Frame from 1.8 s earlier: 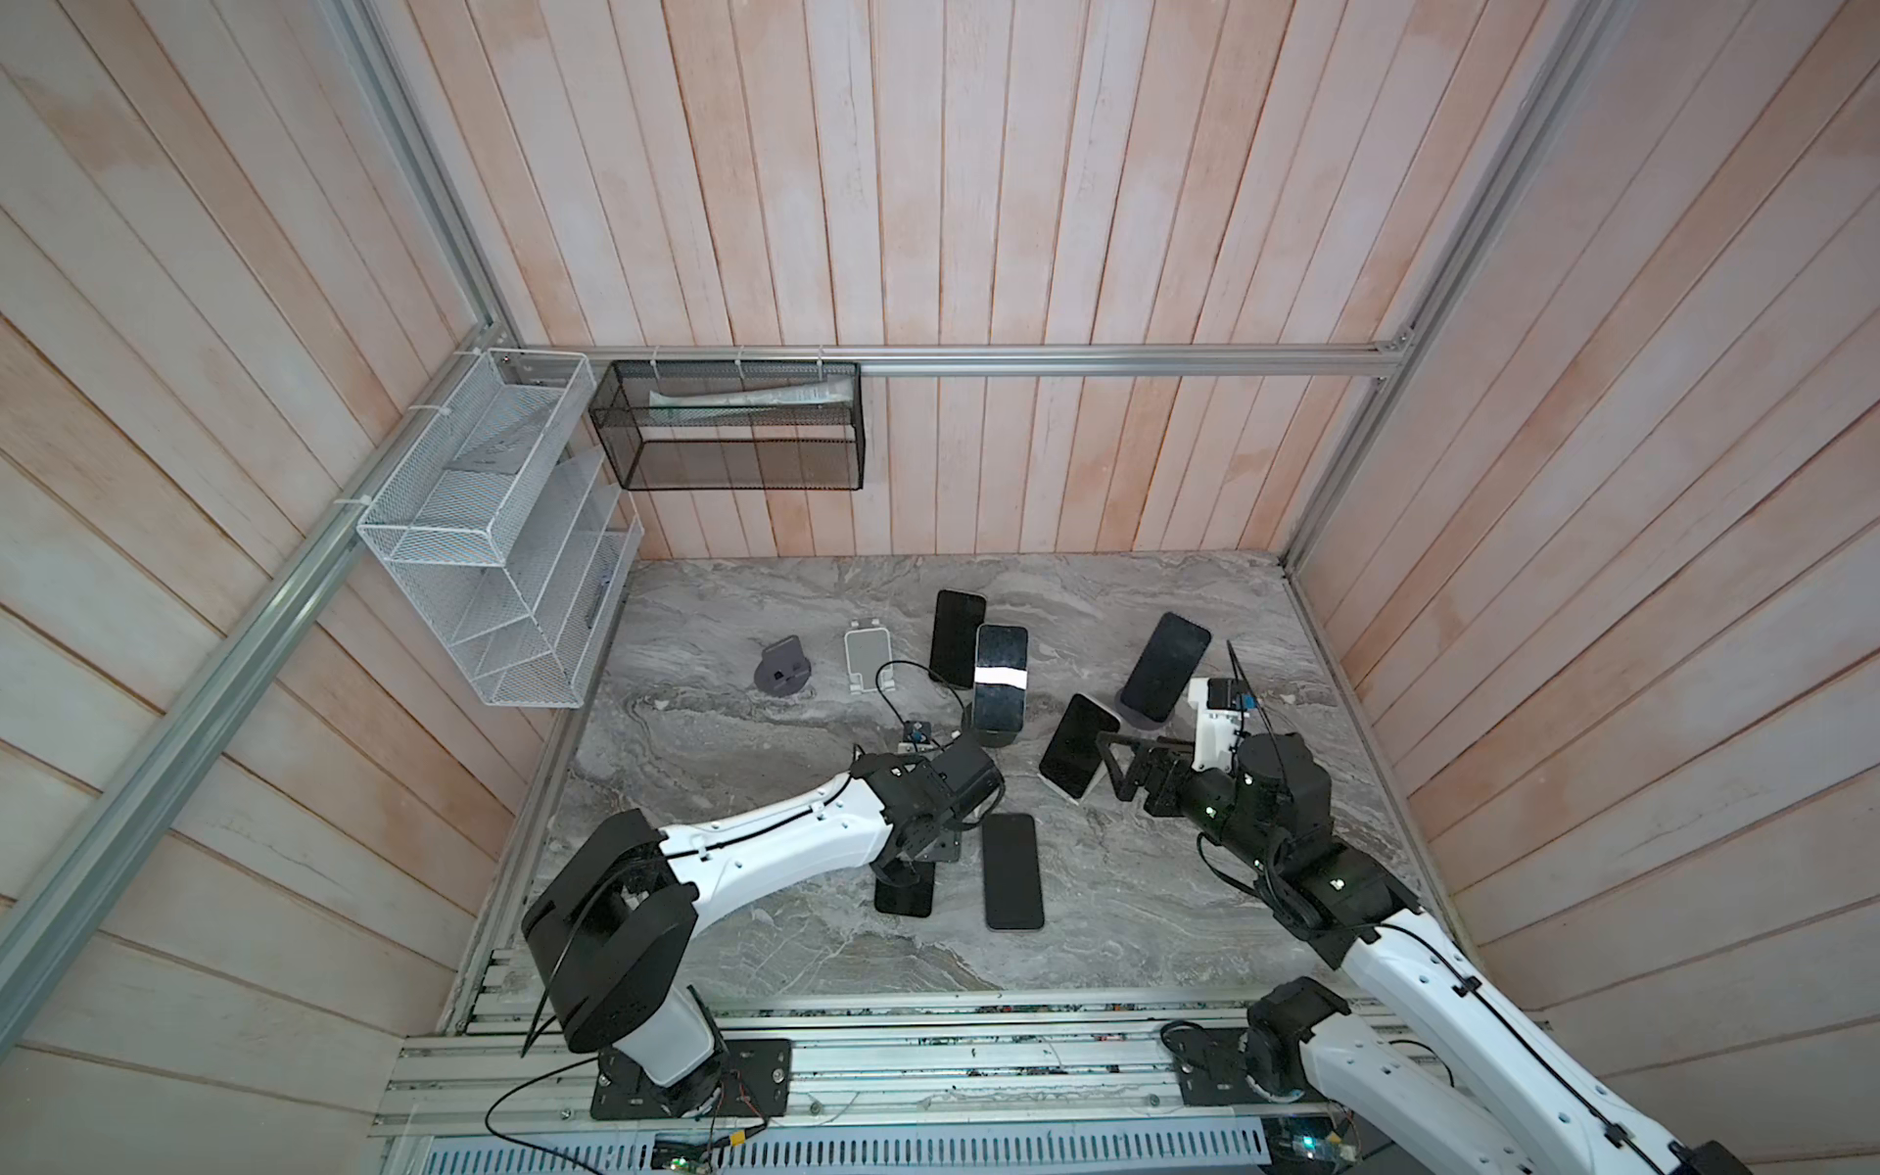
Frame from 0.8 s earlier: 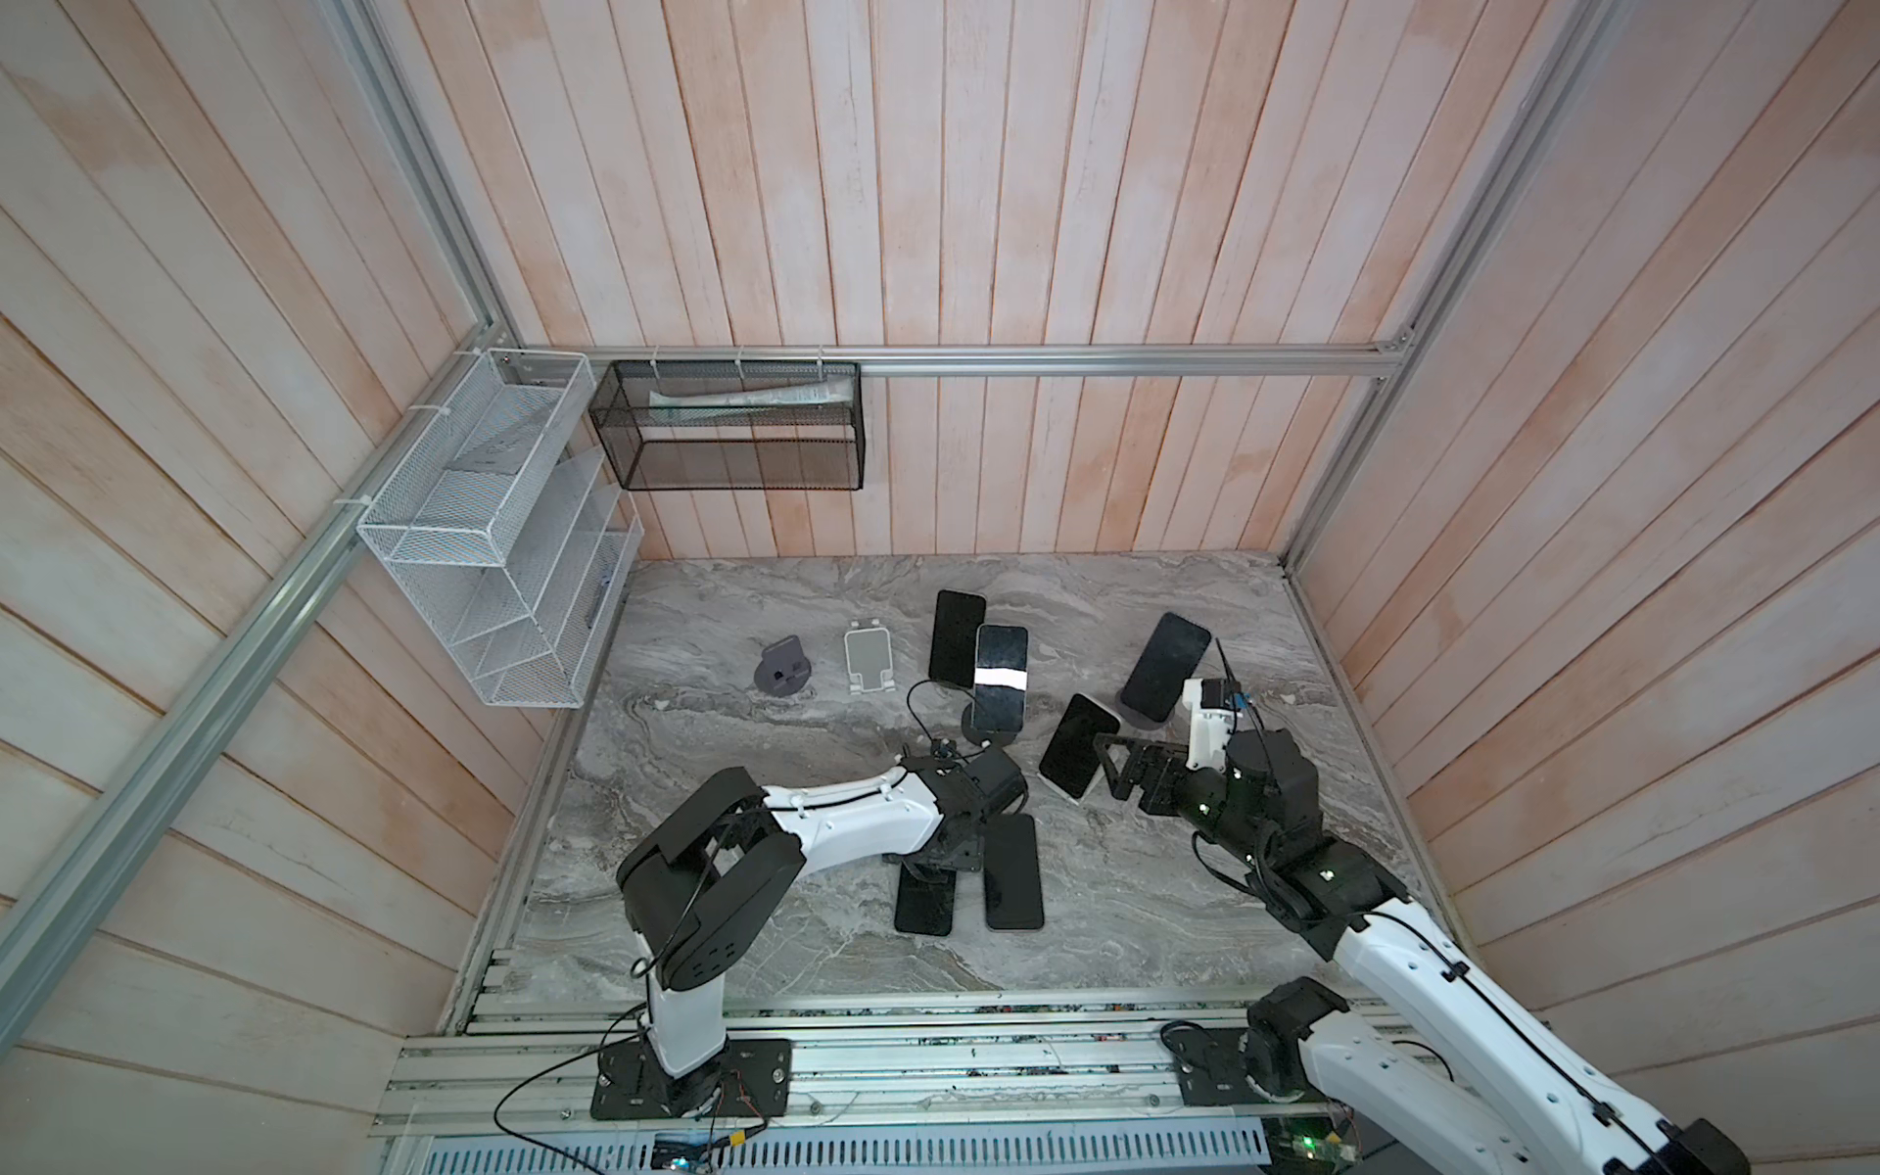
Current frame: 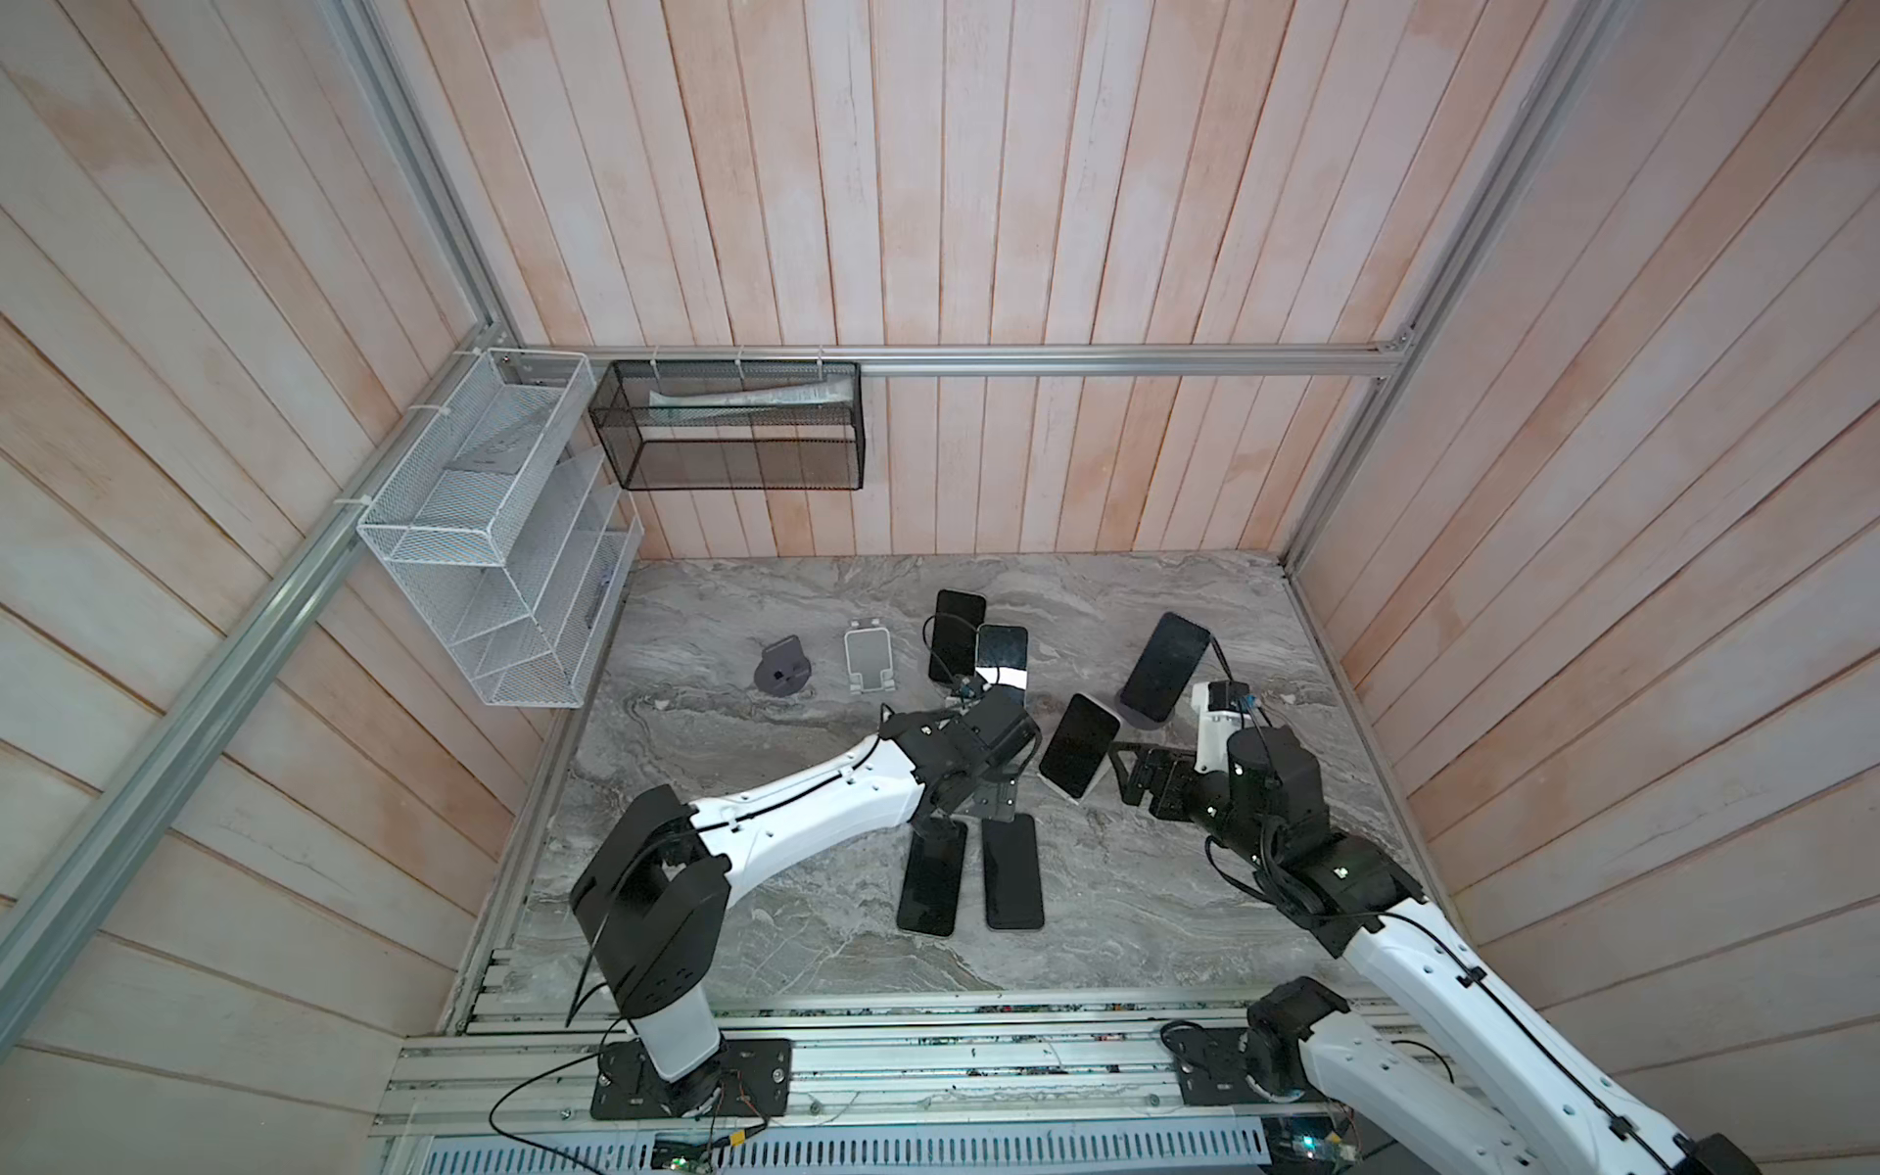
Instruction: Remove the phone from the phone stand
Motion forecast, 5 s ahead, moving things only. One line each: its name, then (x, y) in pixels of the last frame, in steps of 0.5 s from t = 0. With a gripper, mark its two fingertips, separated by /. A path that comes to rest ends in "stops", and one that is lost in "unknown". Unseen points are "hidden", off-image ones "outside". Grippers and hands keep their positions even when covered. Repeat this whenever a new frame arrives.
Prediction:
left gripper: (946, 808)/(1010, 814) (941, 729)/(968, 748) (935, 650)/(925, 683) (941, 628)/(923, 657) (932, 626)/(919, 644) (926, 624)/(915, 638) (921, 622)/(912, 634) (911, 615)/(902, 629) (911, 614)/(902, 626) (906, 612)/(897, 626) (889, 608)/(880, 623)
right gripper: (1110, 743)/(1125, 799) (1114, 774)/(1125, 820) (1118, 805)/(1125, 842) (1112, 796)/(1118, 830) (1100, 807)/(1110, 835) (1088, 818)/(1099, 839) (1076, 823)/(1088, 838) (1062, 822)/(1074, 837) (1074, 808)/(1084, 822) stops

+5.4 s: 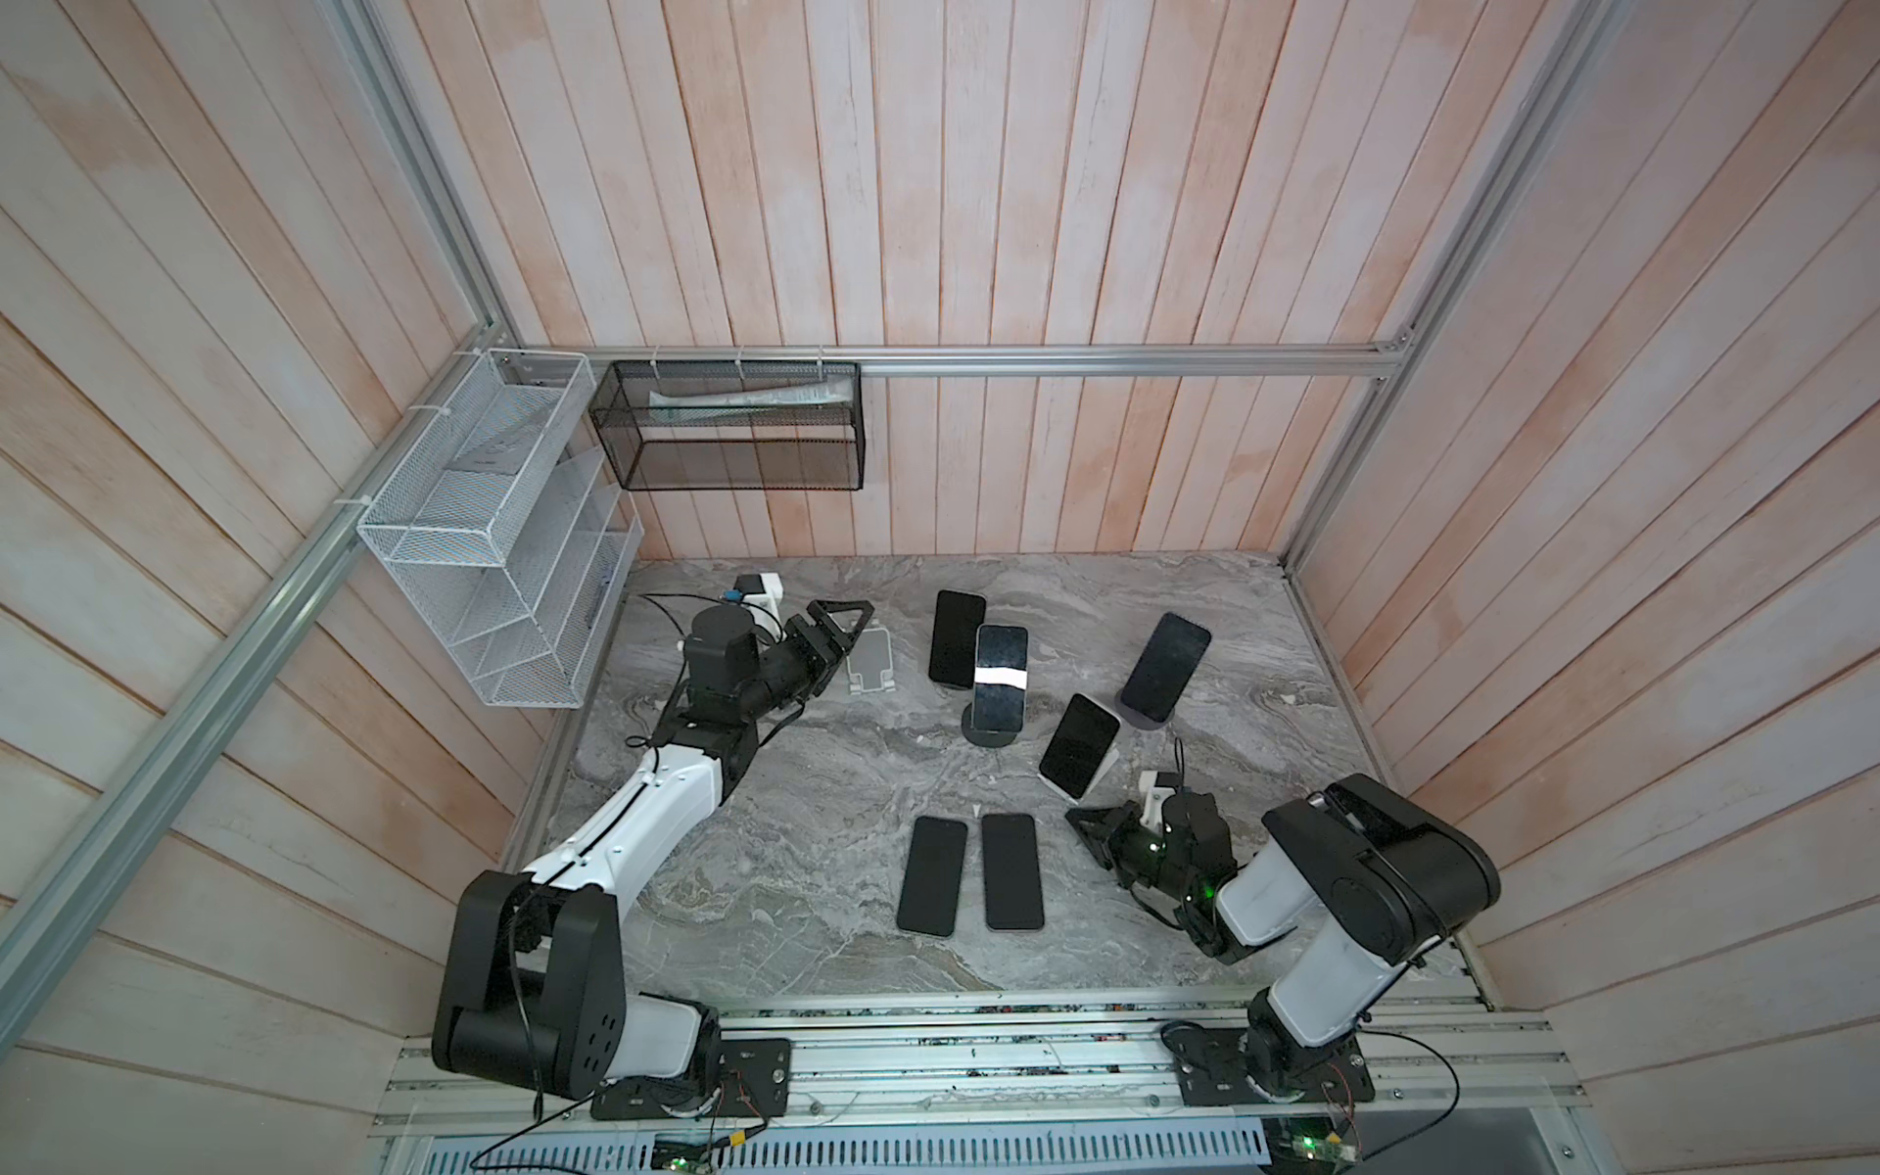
left gripper: (873, 605)/(864, 620) (869, 605)/(864, 620) (869, 605)/(864, 620) (878, 609)/(871, 625) (959, 658)/(974, 668) (1066, 726)/(1116, 727) (1060, 726)/(1116, 738) stops
right gripper: (1066, 811)/(1075, 825) (1069, 808)/(1078, 822) (1077, 800)/(1086, 814) (1097, 807)/(1106, 821) (1134, 790)/(1140, 814) (1171, 757)/(1174, 795) stops

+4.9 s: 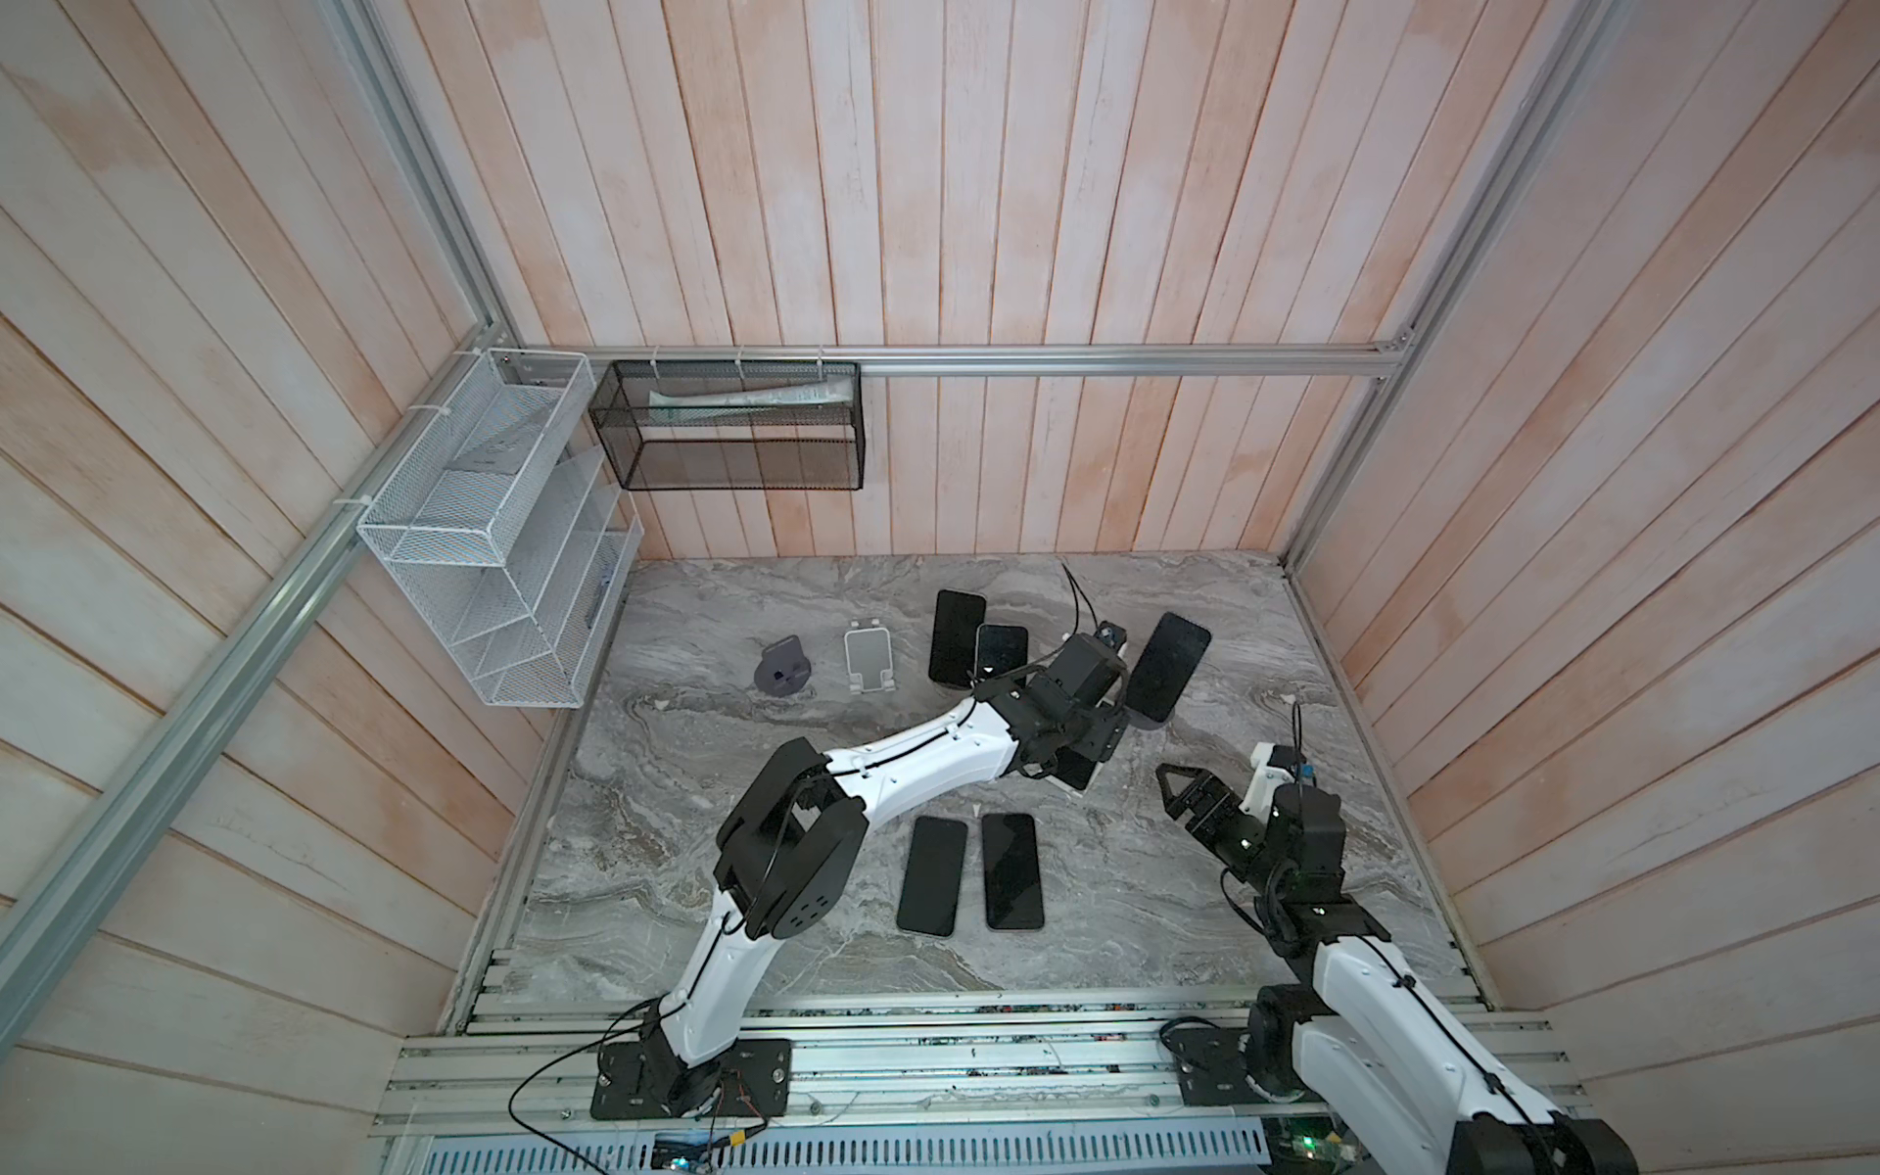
black phone: (1081, 737) (1078, 731) (1046, 723) (910, 764) (842, 804) (844, 839) (851, 850) stops
left gripper: (1057, 728)/(1110, 752) (1054, 723)/(1108, 743) (1022, 714)/(1075, 734) (884, 760)/(943, 771) (815, 790)/(877, 796) (816, 815)/(879, 820) (822, 824)/(886, 827) (822, 830)/(887, 833) (825, 833)/(889, 836) (824, 834)/(894, 837) (837, 814)/(899, 828)

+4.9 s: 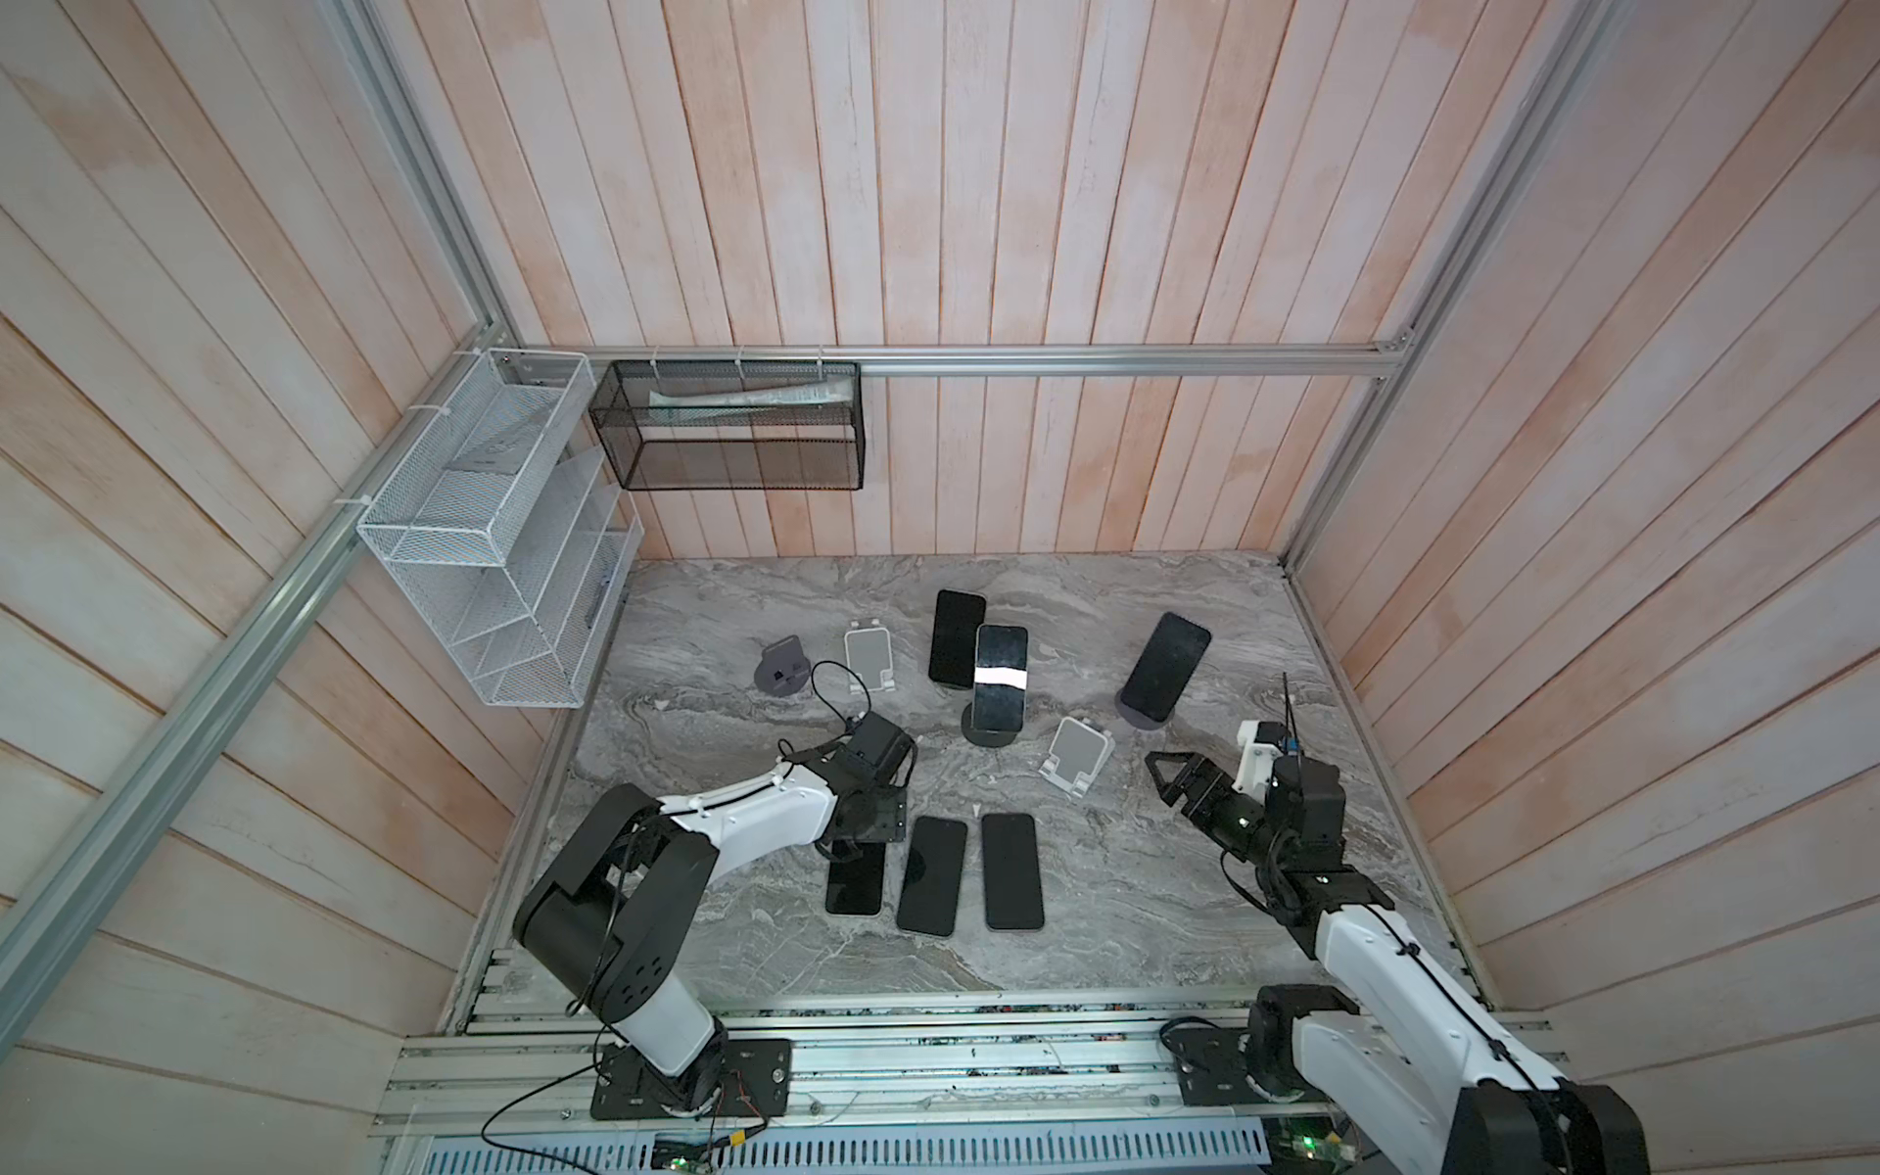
white phone stand: (1075, 755) (1075, 755) (1075, 755) (1078, 757) (1086, 761) (1092, 762) (1098, 764) (1094, 755) (1077, 734) (1077, 661) (1072, 636)
left gripper: (822, 834)/(899, 837) (896, 734)/(899, 793) (902, 614)/(902, 684) (898, 610)/(900, 680) (898, 618)/(897, 685) (905, 622)/(901, 689) (913, 625)/(904, 693) stops
right gripper: (1148, 755)/(1163, 799) (1110, 723)/(1122, 767) (1066, 693)/(1054, 734) (1052, 712)/(1045, 751) (1062, 731)/(1059, 773) (1070, 731)/(1064, 776) (1077, 731)/(1068, 778) (1075, 723)/(1068, 773) (1054, 702)/(1054, 755) (1060, 629)/(1056, 680) (1054, 606)/(1050, 652)

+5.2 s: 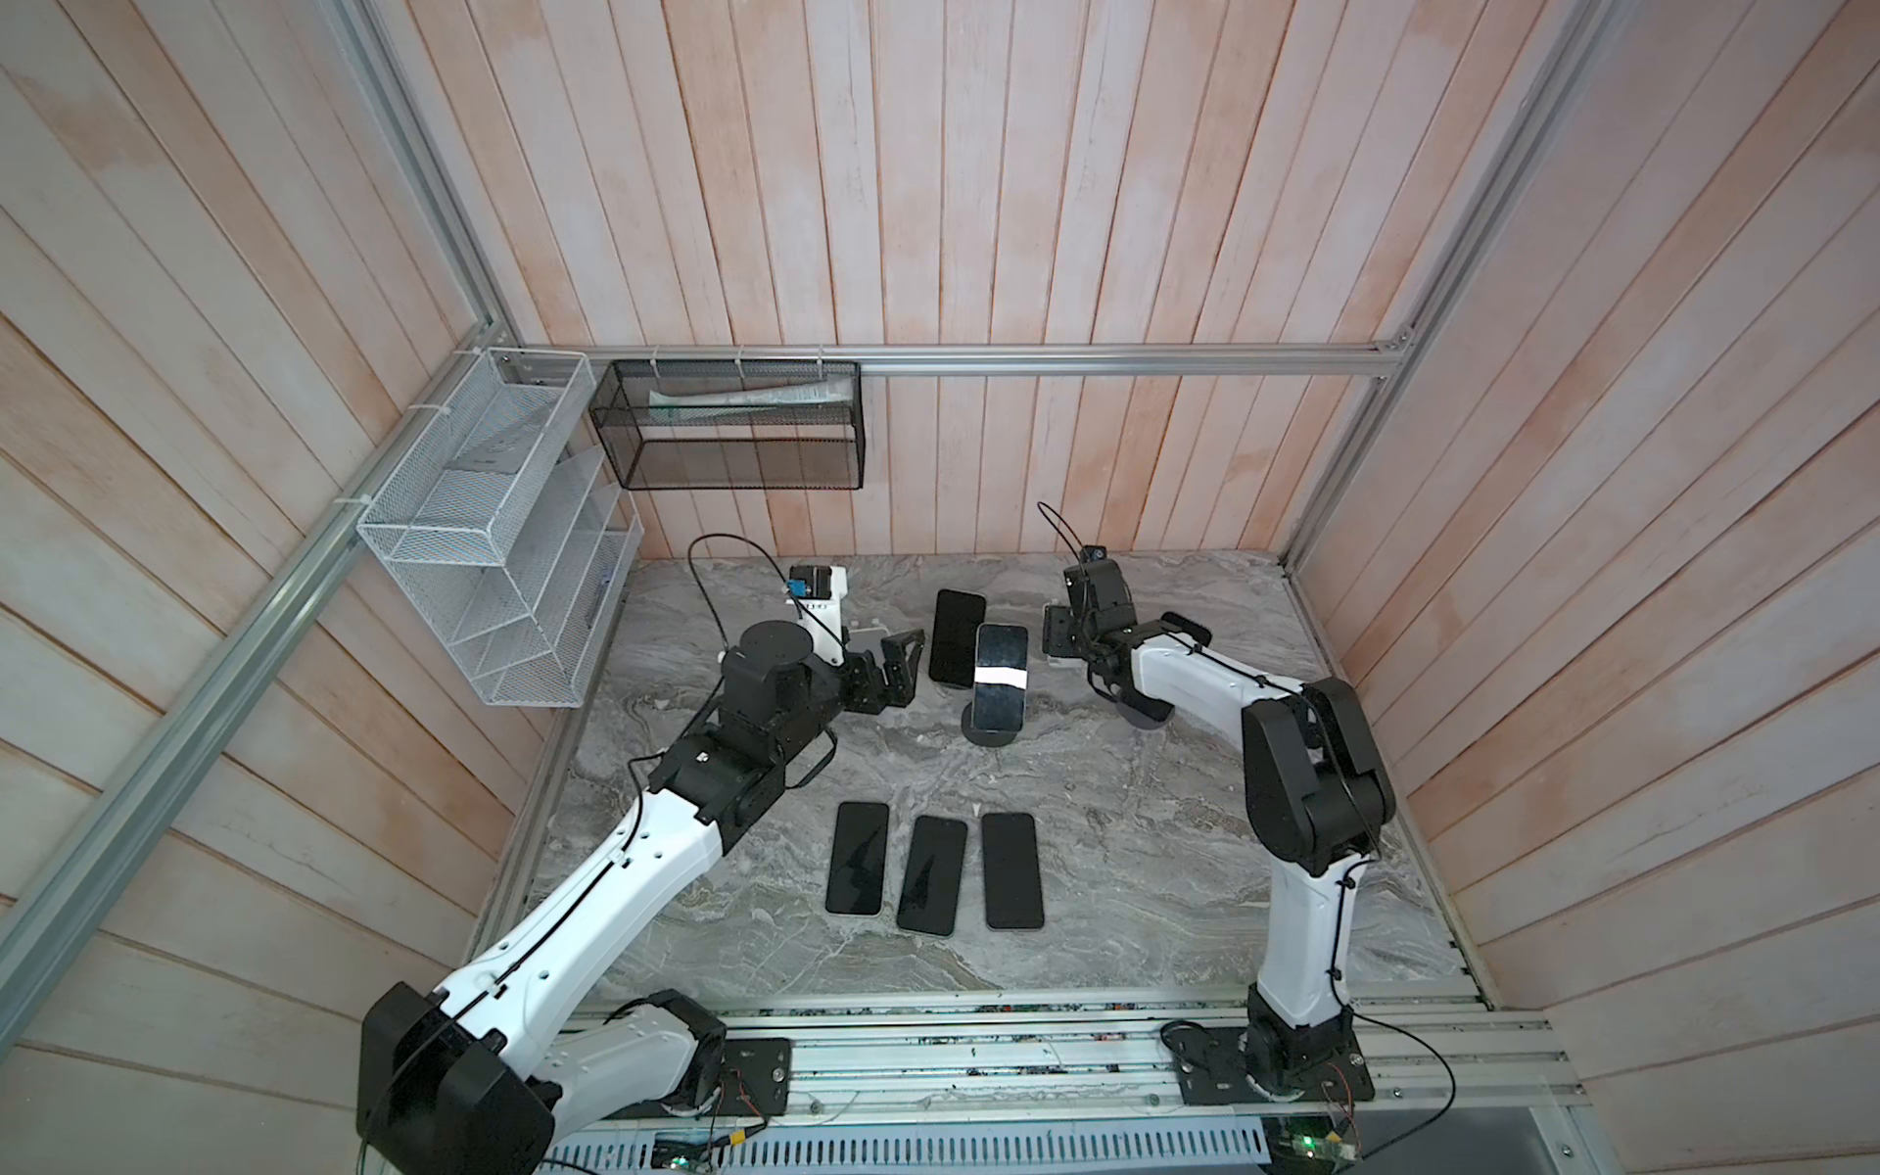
left gripper: (920, 632)/(911, 699) (920, 632)/(911, 699) (928, 637)/(913, 705) (933, 640)/(916, 707) (941, 644)/(921, 710) (946, 646)/(925, 711) (946, 646)/(925, 711) (944, 646)/(923, 711) (943, 646)/(922, 711) (943, 646)/(922, 711) (960, 628)/(938, 692)
right gripper: (1049, 608)/(1046, 652) (1051, 608)/(1048, 650) (1084, 570)/(1075, 620) (1123, 648)/(1112, 696) (1125, 682)/(1115, 729) (1120, 698)/(1113, 747) (1119, 697)/(1116, 744) (1123, 692)/(1120, 739) (1129, 689)/(1126, 736) (1137, 687)/(1134, 734) (1150, 636)/(1147, 684)

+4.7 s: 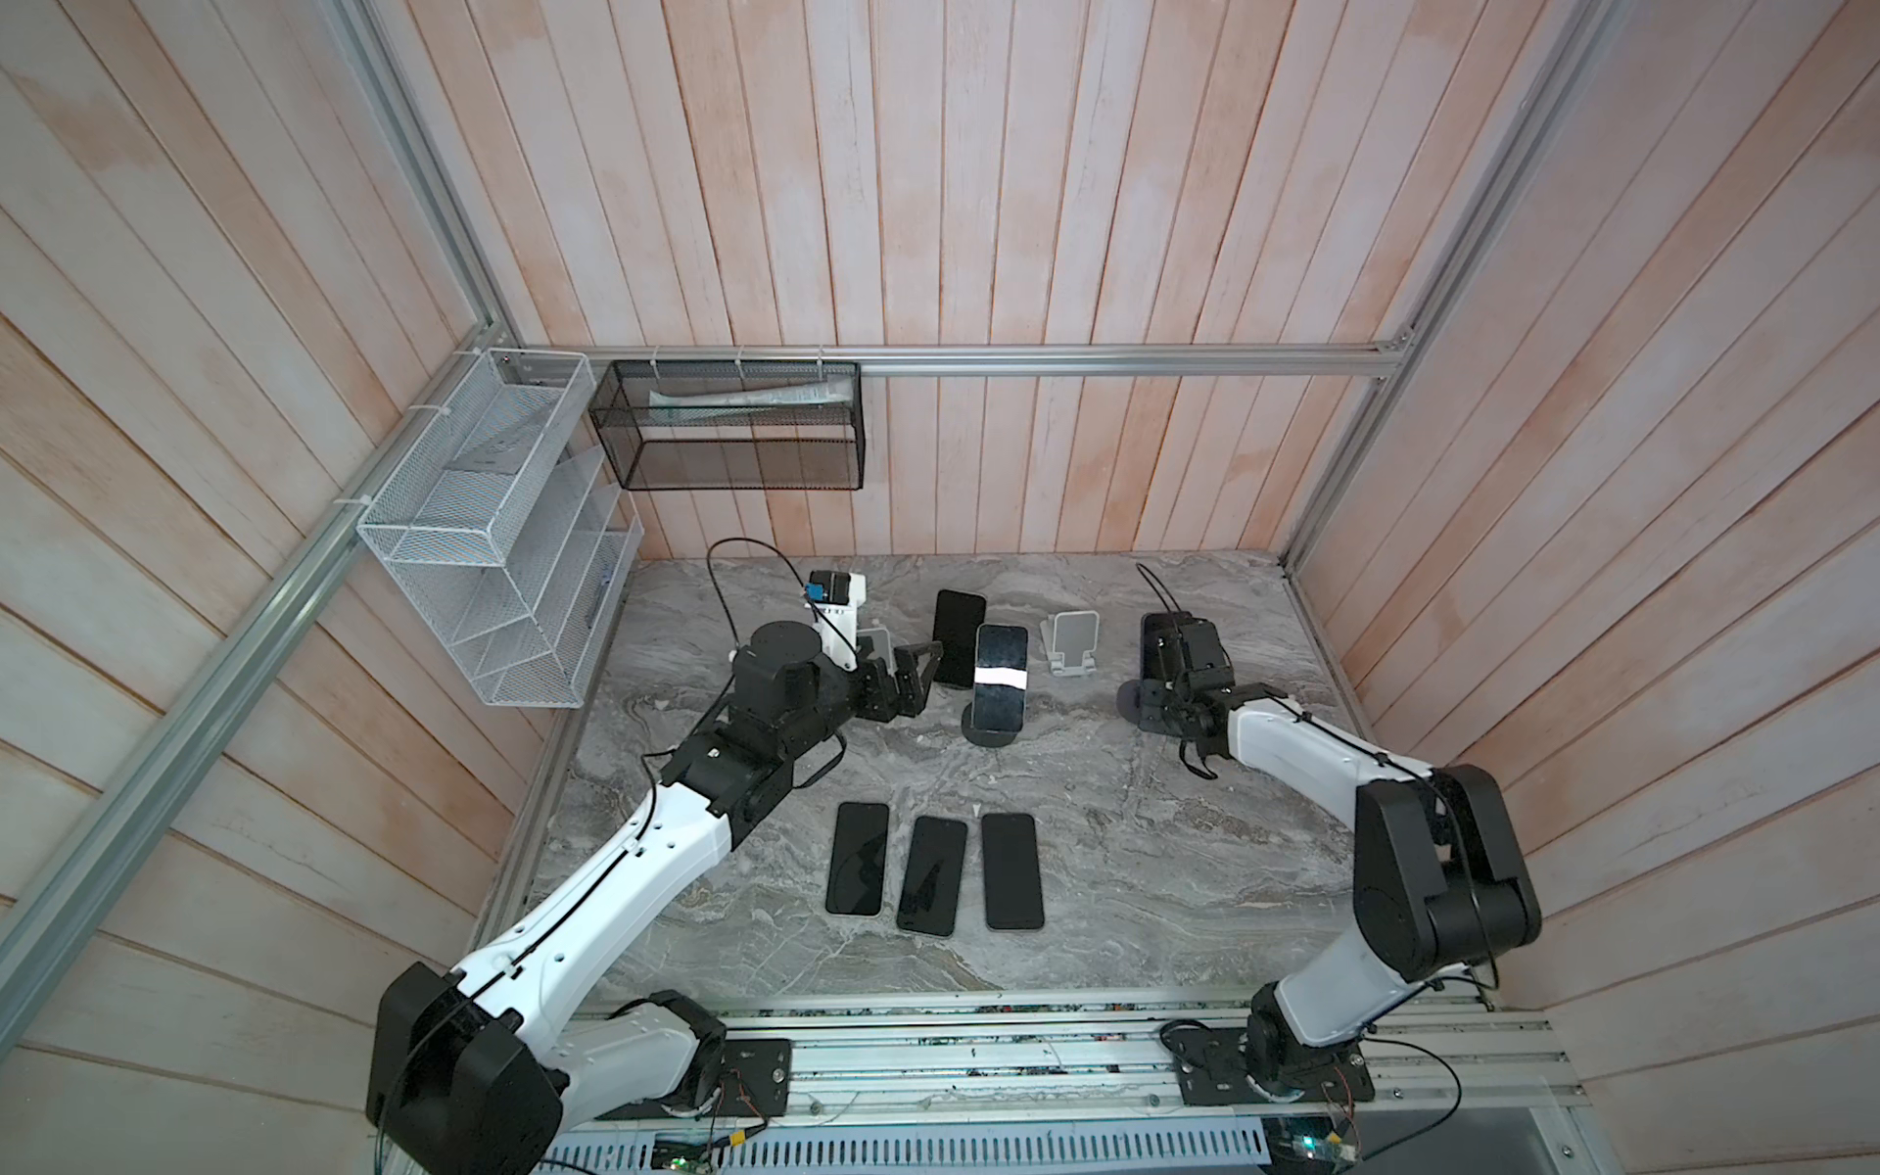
black phone: (1166, 664) (1166, 664) (1166, 664) (1166, 664) (1166, 664) (1165, 664) (1163, 661) (1163, 657) (1161, 653) (1157, 652) (1143, 720)
left gripper: (940, 646)/(920, 711) (973, 615)/(951, 680) (1020, 626)/(994, 679) (1032, 649)/(1005, 694) (1039, 667)/(1012, 708) (1043, 679)/(1016, 717) (1041, 679)/(1015, 717) (1039, 678)/(1013, 717) (1037, 676)/(1011, 717) (1034, 673)/(1007, 714) (975, 643)/(963, 690)
right gripper: (1140, 681)/(1140, 728) (1156, 606)/(1153, 655) (1154, 574)/(1148, 611) (1148, 583)/(1142, 619) (1145, 591)/(1139, 627) (1141, 598)/(1135, 632) (1141, 599)/(1135, 633) (1140, 600)/(1136, 637) (1135, 602)/(1134, 645) (1134, 602)/(1134, 649) (1116, 670)/(1125, 723)

